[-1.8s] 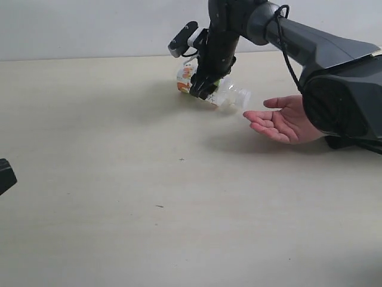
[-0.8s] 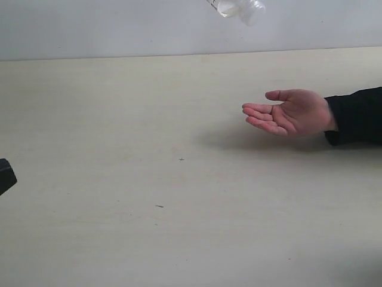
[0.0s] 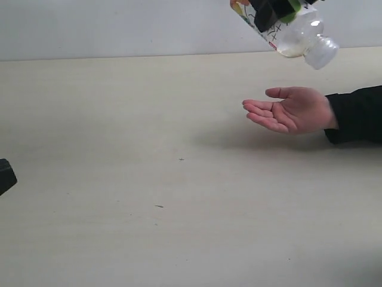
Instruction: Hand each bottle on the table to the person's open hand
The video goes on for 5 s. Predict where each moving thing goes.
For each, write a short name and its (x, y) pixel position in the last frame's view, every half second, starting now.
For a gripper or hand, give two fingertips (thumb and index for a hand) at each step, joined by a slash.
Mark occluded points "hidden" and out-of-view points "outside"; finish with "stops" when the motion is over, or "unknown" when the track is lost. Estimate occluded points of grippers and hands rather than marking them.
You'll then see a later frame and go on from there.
clear plastic bottle with fruit label: (283, 24) (300, 66) (289, 91) (287, 96) (285, 100) (299, 102) hidden hidden hidden hidden hidden
person's hand: (267, 92)/(244, 102) (268, 89)/(245, 99) (269, 88)/(246, 97) (271, 89)/(247, 100) (272, 91)/(248, 103) (286, 91)/(260, 104) outside outside outside outside outside
robot's right gripper: (257, 27)/(290, 12) (278, 74)/(313, 61) (268, 98)/(300, 86) (262, 101)/(295, 89) (271, 74)/(310, 58) (316, 65)/(317, 65) (339, 80)/(339, 80) outside outside outside outside

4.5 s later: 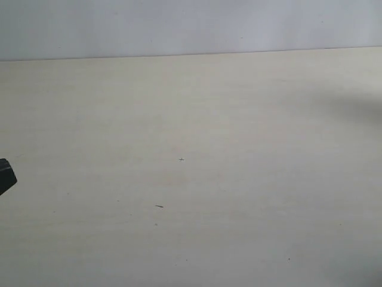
robot's left gripper: (18, 170)/(19, 170) (18, 170)/(19, 170) (18, 170)/(19, 170) (18, 170)/(19, 170) (18, 170)/(19, 170) (17, 168)/(17, 169) outside outside outside outside outside

